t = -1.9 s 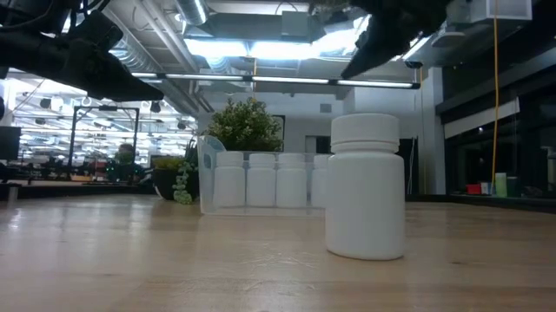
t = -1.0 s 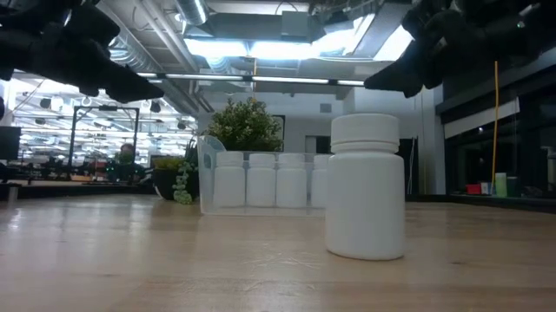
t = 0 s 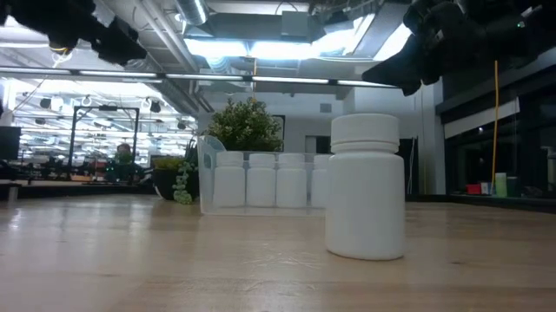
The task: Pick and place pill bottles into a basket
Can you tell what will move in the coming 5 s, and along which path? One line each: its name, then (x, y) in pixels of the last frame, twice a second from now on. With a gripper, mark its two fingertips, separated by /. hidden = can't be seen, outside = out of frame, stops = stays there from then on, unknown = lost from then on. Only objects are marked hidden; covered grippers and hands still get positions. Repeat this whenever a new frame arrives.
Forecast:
robot's left gripper: (146, 54)/(111, 35) (102, 10)/outside outside outside outside outside outside outside outside outside (32, 85)/outside
robot's right gripper: (362, 78)/(362, 79) (362, 80)/(362, 80) (362, 79)/(362, 80) (363, 78)/(363, 78) (369, 84)/(369, 85) (373, 81)/(372, 82) stops

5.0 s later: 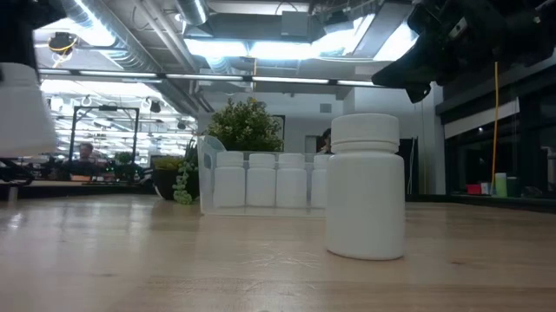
white pill bottle: (19, 110) (91, 114) (170, 82) (207, 88) (221, 90) (229, 117) (229, 149) (231, 155) (228, 165) (240, 170) (283, 192)
robot's left gripper: (32, 85)/outside (101, 92)/(83, 92) (177, 60)/(167, 56) (210, 75)/(201, 70) (219, 83)/(208, 79) (238, 102)/(224, 101) (240, 132)/(224, 132) (243, 137)/(227, 138) (240, 145)/(223, 147) stops

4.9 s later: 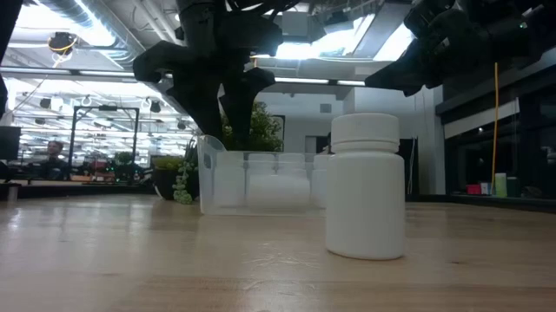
robot's left gripper: (244, 144)/(222, 147) (249, 143)/(228, 146) (278, 113)/(263, 113) (295, 102)/(279, 99) (308, 125)/(292, 127) (318, 120)/(304, 118) (317, 125)/(305, 123) (308, 156)/(296, 158) (306, 172)/(292, 175) (306, 175)/(291, 177) (301, 181)/(284, 183)
robot's right gripper: (365, 84)/(364, 84) (365, 84)/(364, 84) (365, 84)/(364, 84) (365, 85)/(365, 85) (365, 86)/(365, 86) (370, 97)/(370, 98) stops

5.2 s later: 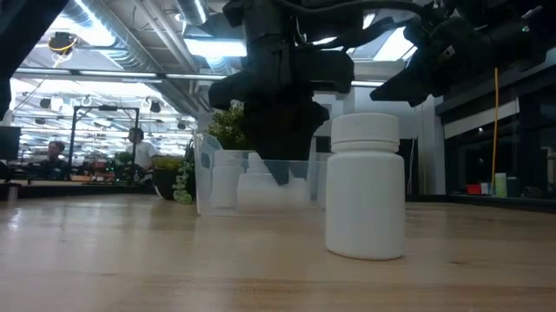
white pill bottle: (273, 192) (268, 192) (266, 191) (265, 191) (264, 191) (253, 191) (256, 192) (257, 192) (259, 192) (257, 192) (255, 184)
robot's left gripper: (301, 181)/(284, 183) (294, 183)/(280, 183) (292, 192)/(279, 193) (292, 192)/(278, 193) (291, 192)/(279, 193) (288, 161)/(281, 160) (290, 159)/(280, 158) (290, 168)/(275, 168) (285, 189)/(268, 191) (288, 199)/(270, 203) (283, 201)/(268, 204)

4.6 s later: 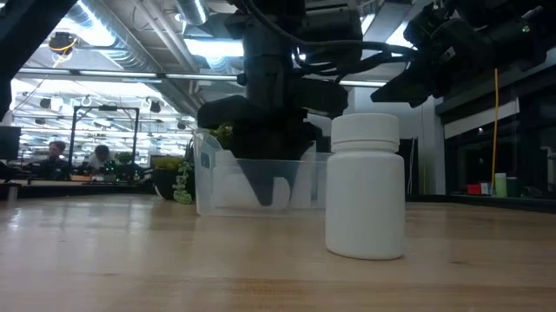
white pill bottle: (256, 192) (255, 182) (254, 173) (261, 124) (264, 70) (268, 62) (269, 82) (263, 105) (258, 127) (262, 136) (272, 142)
robot's left gripper: (285, 201)/(268, 204) (283, 201)/(268, 203) (283, 187)/(269, 188) (288, 144)/(273, 139) (295, 48)/(284, 38) (294, 54)/(287, 46) (287, 63)/(287, 55) (284, 86)/(293, 82) (266, 109)/(279, 106) (268, 125)/(283, 126) (281, 125)/(295, 124)

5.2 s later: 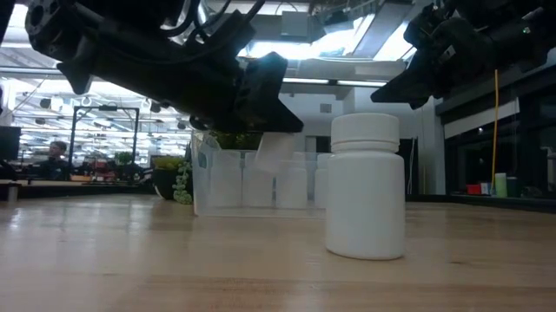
white pill bottle: (277, 144) (290, 139) (307, 145) (324, 155) (331, 159) (334, 160) (333, 162) (335, 169) (337, 177) (337, 182) (337, 182)
robot's left gripper: (285, 128)/(299, 127) (297, 123)/(311, 122) (314, 122)/(327, 121) (337, 129)/(349, 128) (345, 135)/(358, 133) (344, 136)/(357, 134) (343, 136)/(356, 135) (343, 140)/(356, 139) (344, 139)/(358, 137) (343, 139)/(361, 137) (345, 112)/(364, 109)

